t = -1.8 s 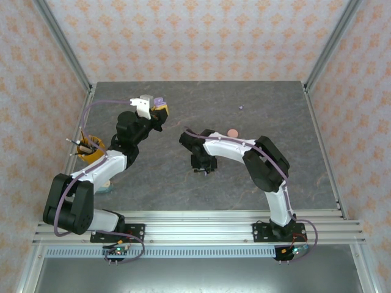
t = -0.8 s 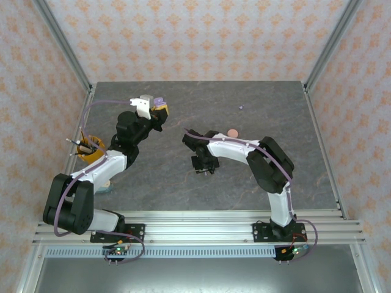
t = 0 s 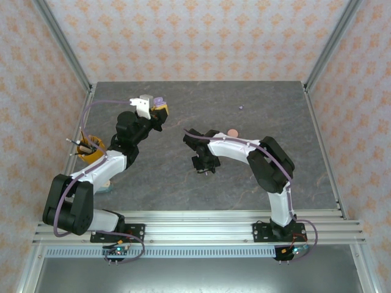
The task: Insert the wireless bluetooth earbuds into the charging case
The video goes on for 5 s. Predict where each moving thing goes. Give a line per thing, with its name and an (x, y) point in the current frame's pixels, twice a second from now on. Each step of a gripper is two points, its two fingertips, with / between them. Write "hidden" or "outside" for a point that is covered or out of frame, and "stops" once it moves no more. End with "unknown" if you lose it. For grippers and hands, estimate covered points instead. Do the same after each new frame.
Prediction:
purple charging case: (159, 103) (159, 102) (174, 102) (190, 99) (196, 94) (199, 92) stops
robot's left gripper: (162, 105)/(166, 106) (162, 105)/(166, 106) (171, 105)/(175, 106) (192, 102)/(195, 105) (201, 95)/(204, 98) stops
robot's right gripper: (204, 171)/(207, 170) (209, 166)/(210, 166) (205, 130)/(207, 130) (213, 85)/(216, 85) (203, 81)/(206, 81) (200, 84)/(203, 83) (200, 86)/(203, 85) (205, 87)/(208, 86) (205, 87)/(207, 87) (206, 85)/(208, 85) (202, 88)/(204, 87)

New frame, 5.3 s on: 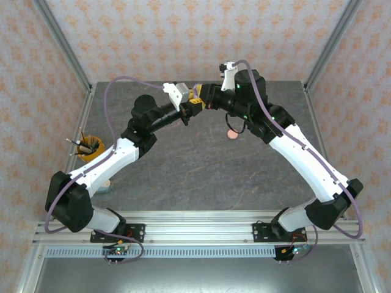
purple charging case: (199, 92) (199, 92) (199, 92) (199, 93) (201, 94) (203, 94) stops
robot's right gripper: (200, 88)/(202, 88) (199, 92)/(200, 91) (199, 91)/(207, 90) (231, 72)/(243, 76) (238, 87)/(248, 94) (243, 96)/(251, 102) (242, 102)/(249, 106) (239, 104)/(245, 107) (237, 106)/(243, 109) (238, 106)/(243, 109) (240, 108)/(243, 109)

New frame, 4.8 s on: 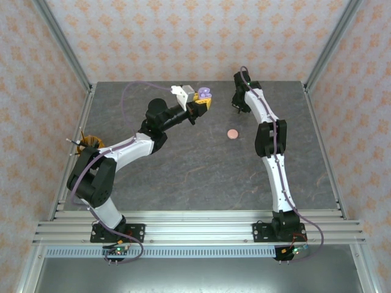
purple charging case: (205, 94) (204, 93) (203, 92) (195, 93) (183, 97) (181, 100) stops
purple earbud: (203, 96) (202, 95) (201, 93) (193, 94) (181, 99) stops
robot's left gripper: (207, 96)/(209, 99) (207, 95)/(210, 98) (207, 94)/(209, 97) (196, 93)/(200, 96) (185, 98)/(189, 101) (184, 101)/(188, 104) stops
robot's right gripper: (240, 107)/(243, 109) (242, 109)/(244, 110) (243, 114)/(245, 114) (230, 144)/(232, 145) (220, 166)/(225, 168) (215, 164)/(222, 167) (200, 149)/(208, 151) (208, 157)/(216, 157) (206, 163)/(215, 163) stops

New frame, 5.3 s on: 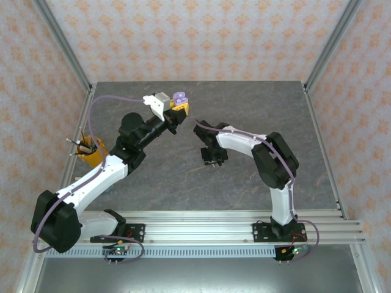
robot's right gripper: (210, 163)/(216, 162) (211, 163)/(215, 163) (211, 164)/(216, 163) (213, 167)/(218, 166) (212, 165)/(218, 164) (213, 165)/(217, 164) (213, 165)/(219, 164) (213, 164)/(219, 164) (213, 164)/(217, 164) (214, 163)/(216, 164) (212, 154)/(214, 154)

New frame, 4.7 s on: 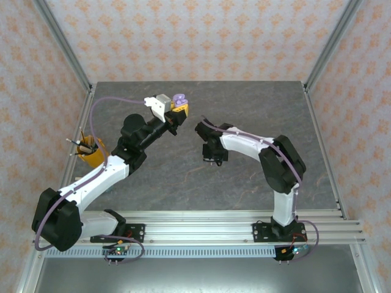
purple charging case: (180, 101) (180, 101) (182, 99) (192, 99) (202, 96) (205, 93) stops
purple earbud: (178, 102) (178, 103) (180, 101) (190, 101) (199, 98) (202, 96) stops
robot's left gripper: (182, 102)/(186, 105) (183, 103)/(186, 105) (185, 101)/(188, 103) (195, 101)/(198, 105) (205, 98)/(208, 102) (208, 96)/(211, 100) stops
robot's right gripper: (212, 160)/(214, 160) (214, 149)/(216, 150) (223, 113)/(226, 114) (224, 87)/(227, 87) (217, 86)/(220, 86) (214, 88)/(217, 88) (212, 90)/(215, 90) (211, 91)/(214, 91) (211, 93)/(214, 92) (211, 93)/(214, 93) (207, 93)/(211, 92)

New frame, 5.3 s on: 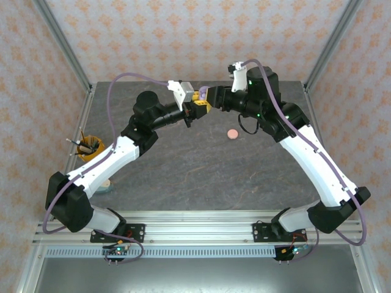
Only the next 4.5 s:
purple charging case: (205, 93) (207, 96) (209, 99) (211, 103) (214, 110) hidden (207, 135) stops
robot's left gripper: (210, 97)/(212, 101) (210, 99)/(213, 103) (212, 101)/(214, 105) (217, 112)/(219, 116) (214, 113)/(217, 114) (210, 137)/(213, 136) (195, 135)/(213, 132) (144, 112)/(166, 111) (117, 145)/(139, 145) (118, 137)/(139, 135)
robot's right gripper: (207, 92)/(215, 92) (216, 83)/(227, 86) (207, 77)/(218, 80) (210, 105)/(219, 106) (242, 123)/(252, 128) (245, 127)/(255, 133) (245, 122)/(262, 133) (269, 122)/(291, 132) (279, 140)/(299, 150) (269, 134)/(289, 141)

